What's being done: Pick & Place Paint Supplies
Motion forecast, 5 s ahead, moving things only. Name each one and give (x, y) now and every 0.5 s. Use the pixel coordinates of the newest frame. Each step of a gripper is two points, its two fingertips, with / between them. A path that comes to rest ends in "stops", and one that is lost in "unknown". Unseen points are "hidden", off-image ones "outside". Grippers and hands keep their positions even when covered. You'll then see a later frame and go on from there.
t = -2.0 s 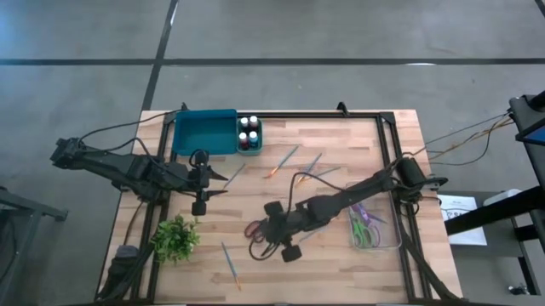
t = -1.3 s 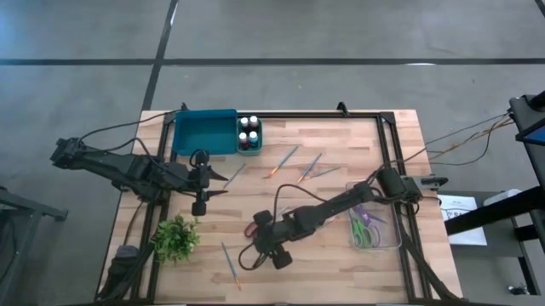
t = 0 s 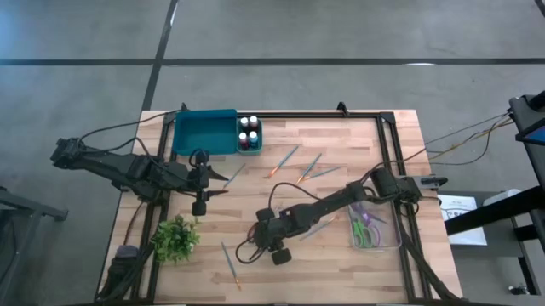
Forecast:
red-handled scissors: (264, 224) (264, 224) (272, 225) (290, 212) (318, 205) (347, 209) (363, 211) stops
robot's right gripper: (264, 245)/(262, 239) (263, 244)/(263, 243) (266, 249)/(266, 249) (280, 235)/(280, 235) (304, 210)/(304, 210) (328, 208)/(328, 207) (348, 209)/(349, 209) (348, 209)/(348, 209) (348, 209)/(350, 207) (341, 210)/(347, 206) (342, 201)/(348, 197)

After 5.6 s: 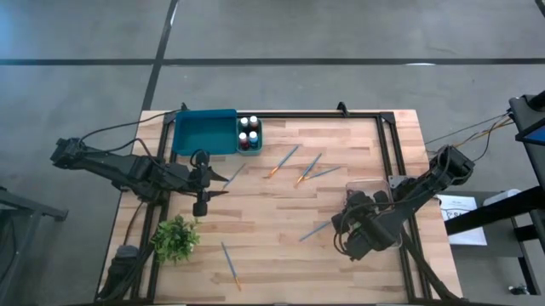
robot's right gripper: (346, 203)/(353, 200) (350, 200)/(357, 196) (355, 200)/(356, 199) (356, 202)/(357, 202) (358, 205)/(358, 205) (358, 209)/(361, 207) (345, 208)/(352, 203) (308, 222)/(311, 212) (322, 238)/(321, 228) (332, 228)/(330, 219) (334, 225)/(331, 217)

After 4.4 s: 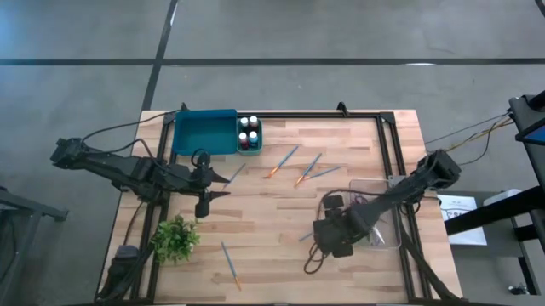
blue paintbrush: (318, 229) hidden hidden hidden hidden hidden hidden hidden hidden (293, 232) (293, 231)
robot's left gripper: (230, 182)/(230, 193) (230, 182)/(230, 193) (230, 182)/(230, 193) (230, 182)/(230, 193) (230, 182)/(230, 193) (230, 182)/(230, 193) (230, 182)/(230, 193) (230, 182)/(230, 193) (230, 182)/(230, 193) (230, 182)/(230, 193) (249, 211)/(245, 222)
robot's right gripper: (329, 231)/(328, 222) (334, 226)/(331, 217) (339, 222)/(335, 214) (337, 221)/(333, 213) (339, 222)/(335, 214) (338, 222)/(334, 214) (338, 223)/(336, 218) (333, 223)/(333, 223) (318, 227)/(318, 227) (313, 227)/(313, 227) (312, 225)/(312, 225)

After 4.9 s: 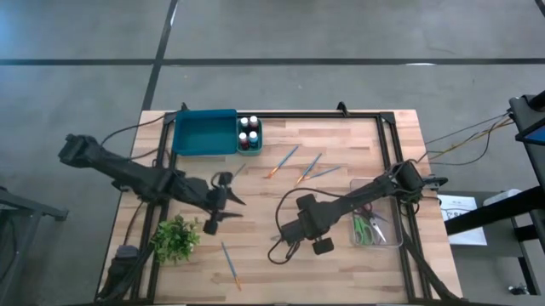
blue paintbrush: (293, 232) (294, 228) (296, 224) (296, 223) (295, 224) (295, 224) hidden hidden hidden (282, 216) (244, 177)
robot's left gripper: (246, 206)/(243, 217) (272, 243)/(267, 255) (281, 246)/(277, 259) (278, 243)/(274, 256) (276, 228)/(274, 241) (282, 220)/(281, 235) (292, 221)/(291, 235) (292, 222)/(292, 223) (292, 222)/(292, 223) (282, 212)/(282, 212) (246, 176)/(246, 176)
robot's right gripper: (312, 225)/(312, 225) (312, 224)/(312, 224) (312, 219)/(312, 219) (311, 219)/(311, 219) (310, 220)/(310, 220) (310, 220)/(310, 220) (309, 220)/(309, 220) (309, 220)/(309, 220) (308, 218)/(308, 218) (309, 212)/(309, 212) (312, 218)/(312, 218)

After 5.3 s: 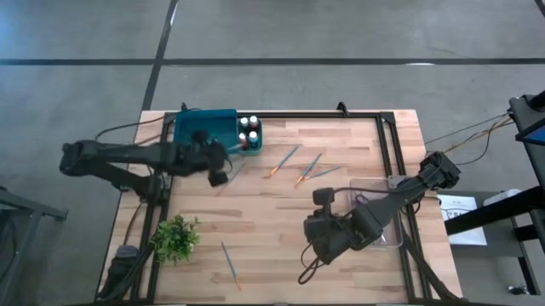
blue paintbrush: (221, 153) (214, 140) (208, 131) (202, 128) stops
robot's left gripper: (223, 151)/(223, 151) (208, 133)/(208, 133) (207, 132)/(207, 133) (206, 130)/(208, 133) (202, 154)/(204, 157) (201, 187)/(202, 190) (214, 188)/(216, 191) (212, 192)/(215, 195) (215, 191)/(217, 193) stops
robot's right gripper: (308, 217)/(308, 217) (302, 214)/(302, 214) (297, 217)/(297, 216) (297, 216)/(297, 216) (297, 216)/(297, 216) (299, 220)/(299, 220) (301, 222)/(301, 222) stops

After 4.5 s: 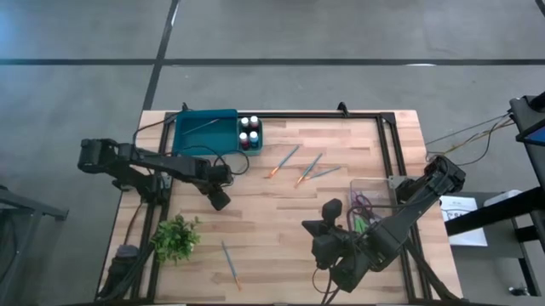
blue paintbrush: (231, 179) (227, 177) (222, 175) (217, 165) (210, 150) (204, 134) stops
robot's left gripper: (215, 192)/(217, 194) (218, 192)/(218, 192) (220, 185)/(220, 185) (199, 162)/(199, 162) (191, 149)/(191, 149) (190, 146)/(191, 147) (190, 146)/(193, 150) (215, 196)/(215, 200) (249, 237)/(245, 242) (248, 251)/(244, 256) (250, 271)/(245, 275)

